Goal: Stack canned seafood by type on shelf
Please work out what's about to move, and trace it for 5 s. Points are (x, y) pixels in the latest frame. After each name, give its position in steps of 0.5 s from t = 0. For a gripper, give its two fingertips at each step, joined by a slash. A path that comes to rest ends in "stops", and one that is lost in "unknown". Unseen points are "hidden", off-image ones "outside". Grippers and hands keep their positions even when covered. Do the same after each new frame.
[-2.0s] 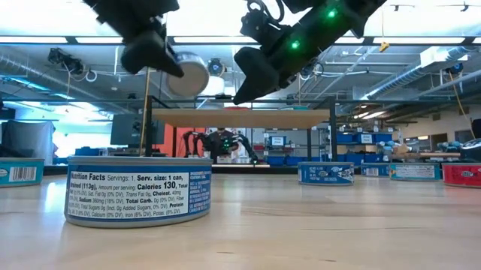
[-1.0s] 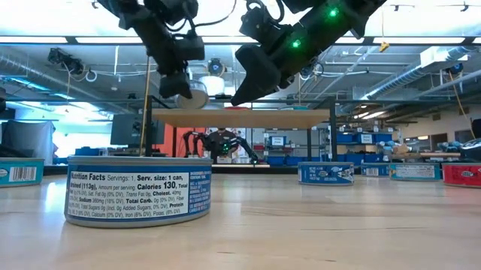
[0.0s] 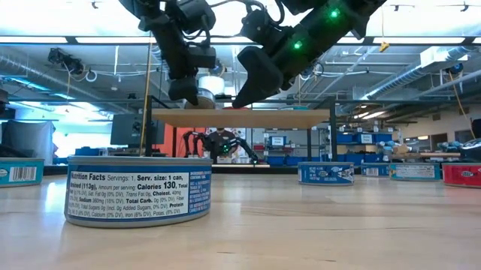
blue tuna can: (199, 103) (198, 105) (195, 110) stops
robot's left gripper: (196, 98)/(196, 106) (193, 101)/(192, 108) (191, 102)/(190, 113) (193, 100)/(194, 107) (202, 96)/(202, 97) (197, 108)/(197, 108) (198, 108)/(198, 108) (202, 105)/(202, 105) (227, 84)/(227, 84) (226, 83)/(226, 83) (230, 71)/(230, 71)
robot's right gripper: (233, 107)/(234, 106) (233, 107)/(234, 106) (233, 107)/(234, 106) (236, 110)/(237, 110) (237, 117)/(238, 117) (237, 117)/(238, 117) (236, 116)/(237, 116) (235, 117)/(236, 117) (231, 116)/(232, 117) (230, 110)/(230, 110) (231, 112)/(231, 112)

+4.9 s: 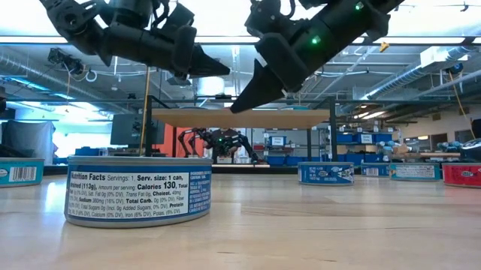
robot's left gripper: (230, 71)/(230, 71) (227, 82)/(227, 82) (226, 75)/(226, 75) (210, 79)/(210, 79) (184, 80)/(184, 80) (184, 82)/(184, 82) (184, 83)/(184, 83) (184, 83)/(184, 83) (183, 86)/(183, 86) (183, 87)/(183, 87) (182, 90)/(182, 90)
robot's right gripper: (232, 111)/(232, 111) (243, 117)/(243, 117) (331, 128)/(331, 128) (397, 114)/(397, 113) (428, 141)/(428, 141) (402, 138)/(402, 138) (412, 157)/(412, 157) (418, 168)/(418, 167) (411, 170)/(411, 170) (390, 143)/(390, 143) (313, 133)/(313, 133)

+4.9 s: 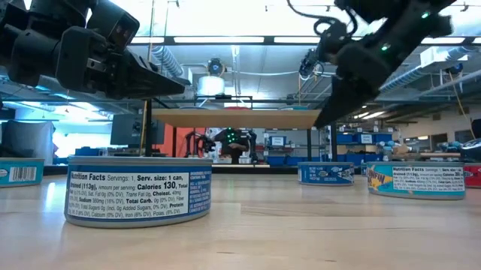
teal yellowfin tuna can: (416, 180) (416, 180) (416, 180) (416, 180) (416, 180) (416, 180) (416, 180) (416, 180) (397, 179) (344, 178) (309, 176)
robot's right gripper: (315, 128)/(315, 128) (328, 156)/(328, 156) (338, 164)/(338, 164) (320, 147)/(320, 147) (334, 164)/(334, 164) (328, 152)/(328, 152) (400, 131)/(399, 131) outside (477, 208)/(476, 208) (394, 181)/(394, 181) (330, 161)/(330, 161)

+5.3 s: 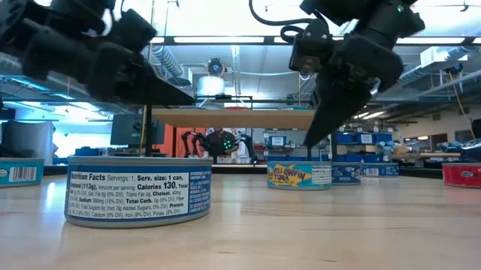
teal yellowfin tuna can: (299, 175) (296, 175) (285, 175) (273, 175) (263, 175) (264, 175) (264, 175) (263, 173) (265, 164) (244, 150) (238, 147)
robot's left gripper: (195, 102)/(195, 102) (230, 131)/(230, 131) (248, 157)/(248, 157) (247, 161)/(247, 161) (245, 165)/(245, 165) (234, 172)/(234, 172) (224, 162)/(224, 162) (224, 162)/(224, 162) (233, 133)/(233, 133) (223, 57)/(223, 57) (221, 72)/(220, 72)
robot's right gripper: (308, 146)/(308, 146) (347, 163)/(346, 163) (306, 155)/(306, 155) (310, 174)/(310, 174) (301, 162)/(301, 162) (296, 156)/(295, 156) (282, 150)/(279, 148) (285, 170)/(281, 166) (265, 146)/(265, 146) (239, 111)/(239, 111) (236, 111)/(236, 111)

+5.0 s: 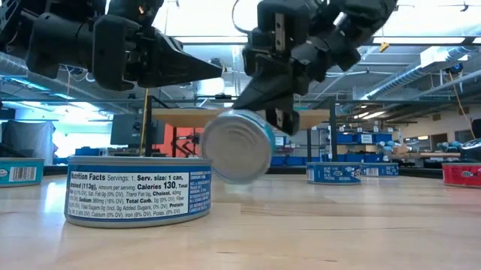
teal yellowfin tuna can: (238, 146) (240, 153) (240, 154) (244, 154) (247, 154) (245, 154) (247, 154) (244, 154) (241, 154) stops
robot's left gripper: (221, 72)/(220, 72) (221, 72)/(220, 72) (219, 77)/(219, 77) (207, 84)/(207, 84) (193, 81)/(193, 81) (195, 83)/(195, 83) (196, 83)/(196, 83) (195, 85)/(195, 85) stops
robot's right gripper: (234, 108)/(235, 108) (239, 122)/(239, 123) (235, 122)/(238, 134) (245, 86)/(249, 101) (253, 89)/(263, 100) (250, 120)/(263, 125) (249, 132)/(262, 135) (254, 137)/(259, 136) (254, 140)/(255, 139) (248, 136)/(251, 137) (253, 144)/(264, 143)

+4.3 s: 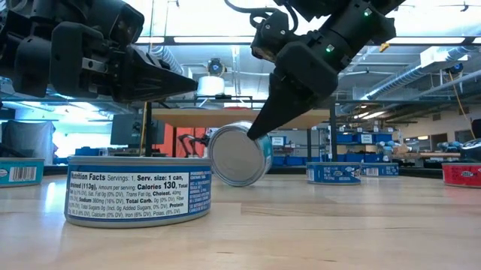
teal yellowfin tuna can: (240, 154) (239, 154) (239, 155) (239, 155) (249, 111) (259, 67) (275, 75) (288, 90) (290, 95) (291, 98) (292, 101)
robot's right gripper: (249, 137)/(251, 137) (249, 139)/(258, 137) (255, 146)/(266, 144) (251, 143)/(256, 142) (250, 119)/(254, 118) (266, 53)/(267, 46) (290, 76)/(289, 67) (289, 85)/(289, 77) (294, 93)/(293, 84) (292, 99)/(291, 87) (296, 103)/(297, 90)

